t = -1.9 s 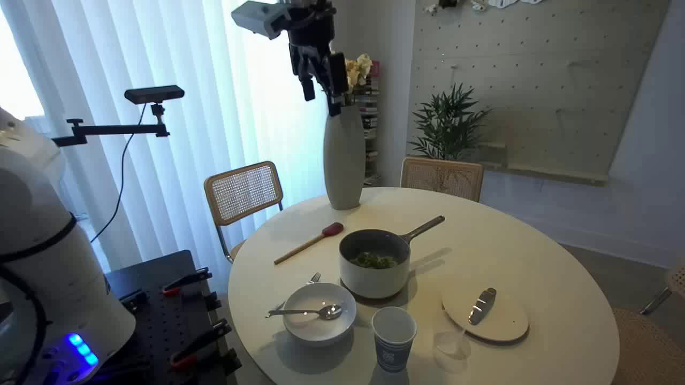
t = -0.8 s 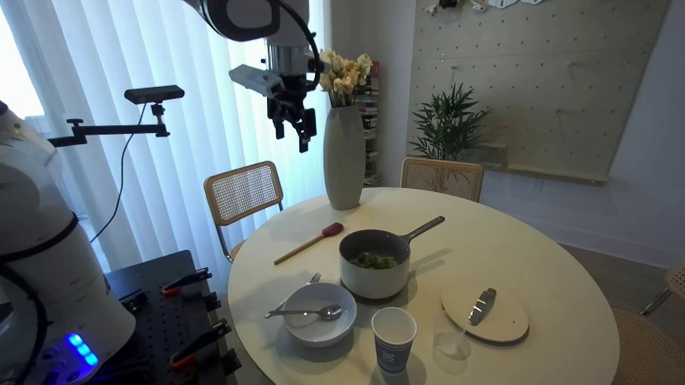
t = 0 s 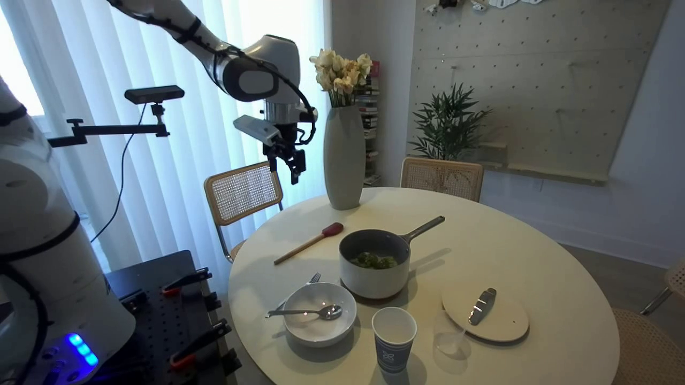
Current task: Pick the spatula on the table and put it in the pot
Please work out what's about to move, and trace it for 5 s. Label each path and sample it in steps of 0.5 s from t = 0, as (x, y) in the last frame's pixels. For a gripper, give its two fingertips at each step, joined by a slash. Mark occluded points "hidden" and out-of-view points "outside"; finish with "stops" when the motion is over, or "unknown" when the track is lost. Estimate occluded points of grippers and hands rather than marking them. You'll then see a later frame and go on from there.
gripper: (295, 183)/(275, 172) (287, 204)/(269, 194) (281, 227)/(263, 218) (277, 238)/(258, 229) (281, 249)/(262, 241) (288, 259)/(269, 250) (291, 262)/(273, 254) (294, 263)/(276, 255) (295, 262)/(281, 256) (294, 262)/(290, 260) (294, 262)/(290, 260)

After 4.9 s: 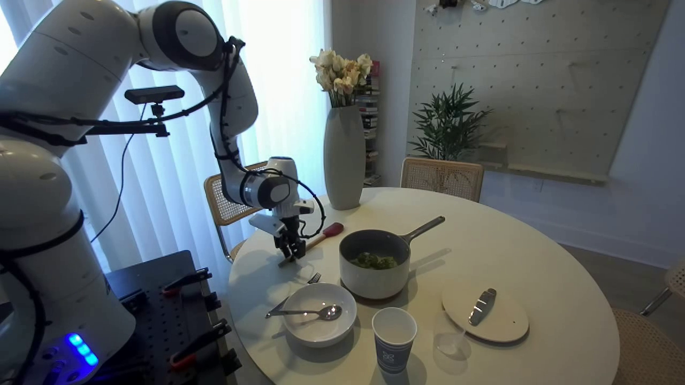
red spatula with wooden handle: (314, 243) (319, 219) (323, 196) (322, 185) (318, 187) (316, 204) (315, 221) (319, 234) (327, 243) (337, 250) (348, 256)
gripper: (294, 262)/(290, 260) (301, 245)/(297, 243) (309, 208)/(304, 206) (300, 191)/(295, 190) (290, 183)/(284, 182) (286, 193)/(280, 190) (283, 217)/(278, 213) (289, 235)/(284, 231) (302, 248)/(297, 243) (311, 250)/(305, 246) (319, 251)/(307, 243)

